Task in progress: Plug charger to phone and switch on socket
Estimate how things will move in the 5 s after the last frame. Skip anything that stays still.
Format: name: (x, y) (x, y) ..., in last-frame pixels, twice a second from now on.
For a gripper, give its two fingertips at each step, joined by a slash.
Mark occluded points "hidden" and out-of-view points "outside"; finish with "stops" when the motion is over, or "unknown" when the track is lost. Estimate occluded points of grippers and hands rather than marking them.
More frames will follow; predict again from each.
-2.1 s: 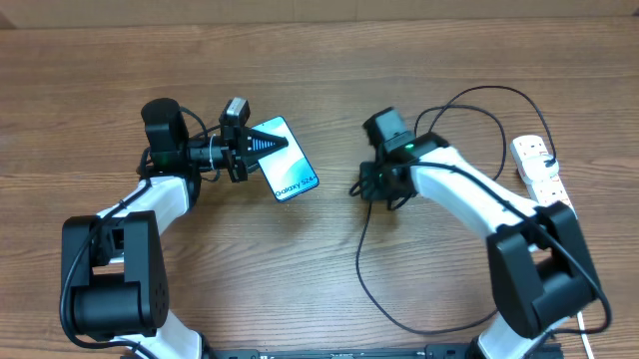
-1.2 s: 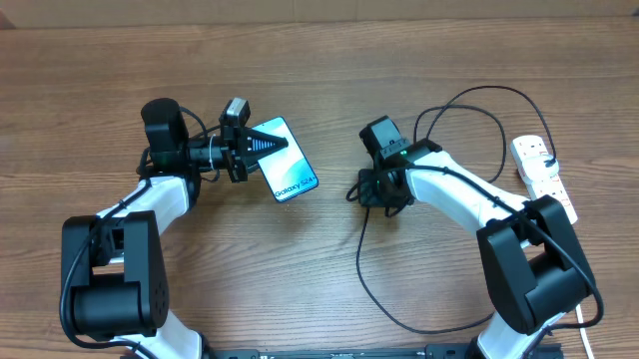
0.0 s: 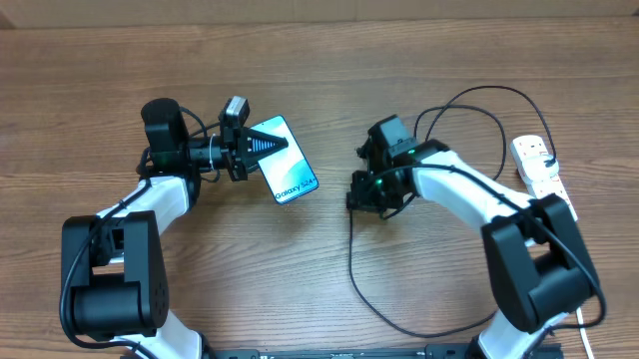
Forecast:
robot's right gripper: (352, 205)/(352, 205) (346, 231)/(346, 231) (328, 224)/(328, 224) (323, 220)/(323, 220) (314, 222)/(314, 222) (315, 220)/(315, 220) (313, 216)/(313, 216) (311, 214)/(314, 213) (309, 216)/(325, 213) (340, 209)/(374, 202) (357, 211)/(401, 198)

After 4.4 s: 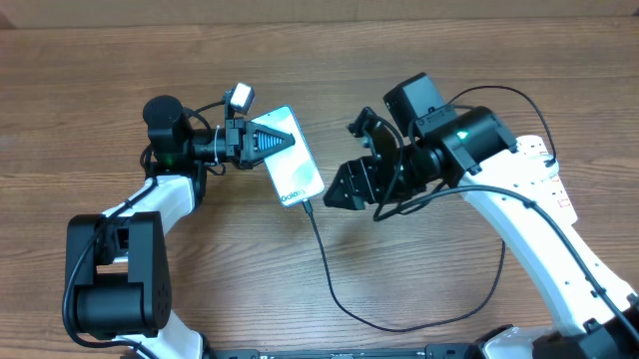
Galaxy smartphone: (288, 156) (288, 156) (288, 156) (287, 155) (283, 151) (286, 149) (308, 158) (331, 166) (341, 177) (312, 195) (311, 202)
robot's left gripper: (292, 142)/(292, 142) (292, 143)/(292, 142) (292, 143)/(292, 143) (292, 143)/(292, 143) (290, 139)/(290, 139) (291, 134)/(291, 134) (295, 135)/(295, 135) (316, 136)/(316, 136) (342, 166)/(342, 166) (319, 180)/(319, 180) (315, 190)/(315, 190)
robot's right gripper: (333, 202)/(363, 197) (365, 217)/(408, 206) (305, 215)/(346, 200) (305, 224)/(319, 220) (309, 212)/(309, 212) (305, 208)/(305, 208) (301, 213)/(313, 208) (309, 222)/(364, 205) (414, 222)/(474, 213) (401, 218)/(463, 211) (379, 214)/(441, 209)

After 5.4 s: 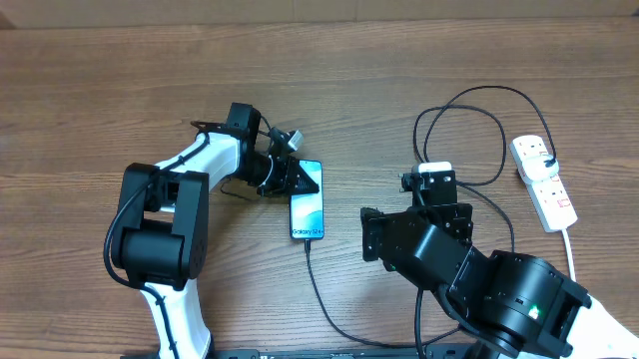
robot's left gripper: (313, 189)/(314, 189) (308, 192)/(313, 191) (309, 188)/(319, 186) (309, 188)/(323, 184) (307, 193)/(321, 191) (308, 190)/(326, 188) (299, 189)/(321, 183) (301, 188)/(326, 185) (304, 186)/(331, 187) (296, 187)/(330, 179) (294, 187)/(329, 182)

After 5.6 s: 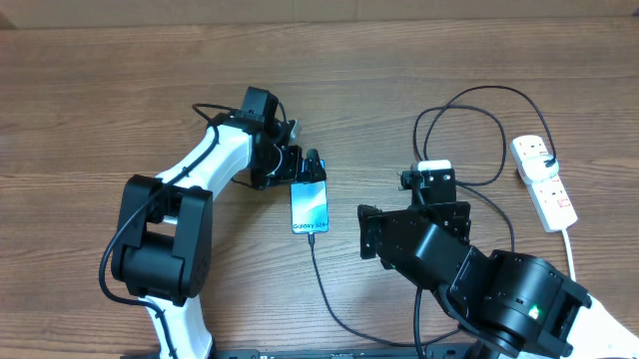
robot's left gripper: (279, 181)/(318, 177) (269, 183)/(309, 176) (225, 121)/(276, 115) (161, 148)/(226, 142) (127, 192)/(197, 181) (82, 265)/(154, 243) (97, 262)/(161, 233) (104, 260)/(167, 232) stops
robot's right gripper: (366, 211)/(428, 205) (361, 204)/(423, 202) (362, 204)/(403, 213) (438, 234)/(438, 234) (483, 231)/(483, 231) (530, 223)/(530, 223) (580, 195)/(580, 195) (564, 200)/(564, 200) (574, 177)/(574, 177) (564, 182)/(564, 182) (562, 178)/(562, 178)

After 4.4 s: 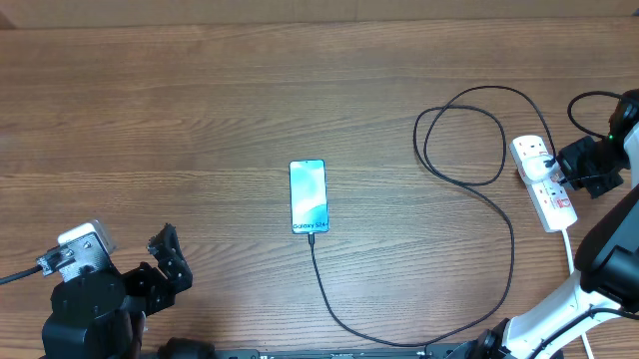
robot's right gripper: (564, 184)/(564, 184) (563, 178)/(563, 178) (558, 177)/(558, 177) (556, 178)/(556, 178) (557, 178)/(557, 178) (552, 182)/(552, 182) (563, 171)/(563, 171) (553, 173)/(553, 173) (553, 176)/(553, 176) (568, 174)/(568, 174) (559, 177)/(559, 177)

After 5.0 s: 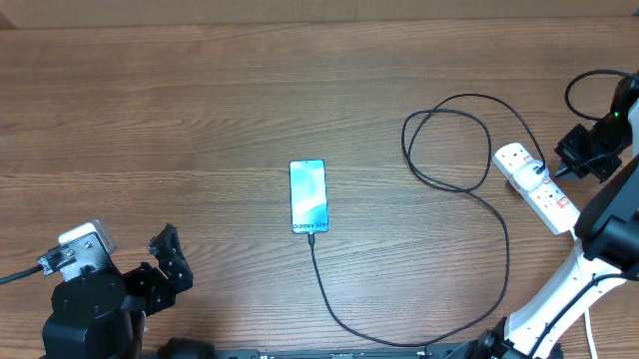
robot's left gripper: (105, 260)/(168, 232) (105, 260)/(168, 232) (105, 260)/(168, 232) (106, 260)/(168, 232) (102, 262)/(164, 232) (73, 305)/(133, 270) outside/(137, 322) outside/(135, 323) outside/(131, 343) outside/(130, 351) outside/(130, 351)
robot's right gripper: (559, 177)/(559, 177) (548, 183)/(548, 183) (554, 185)/(554, 186) outside outside outside outside outside outside outside outside

